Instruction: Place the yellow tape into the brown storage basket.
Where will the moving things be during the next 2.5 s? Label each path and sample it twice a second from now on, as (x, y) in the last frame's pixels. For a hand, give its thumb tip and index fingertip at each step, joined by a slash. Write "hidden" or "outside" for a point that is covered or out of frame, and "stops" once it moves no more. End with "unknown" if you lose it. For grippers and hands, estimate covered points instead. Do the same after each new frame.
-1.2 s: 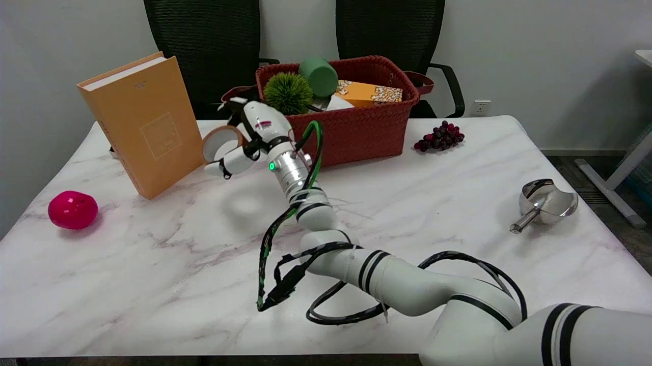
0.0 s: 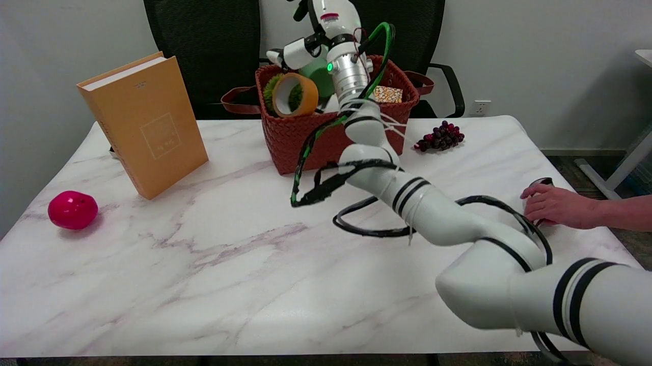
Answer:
metal scoop: (541, 201) hidden (439, 199) stops
white robot hand: (269, 55)/(292, 1) (309, 41)/(329, 0) (314, 22)/(360, 0) (332, 2)/(385, 0) (354, 23)/(397, 1) (346, 67)/(380, 18)
human hand: (536, 223)/(524, 215) (455, 217)/(440, 211) (440, 217)/(424, 212) outside outside (461, 188)/(443, 201)

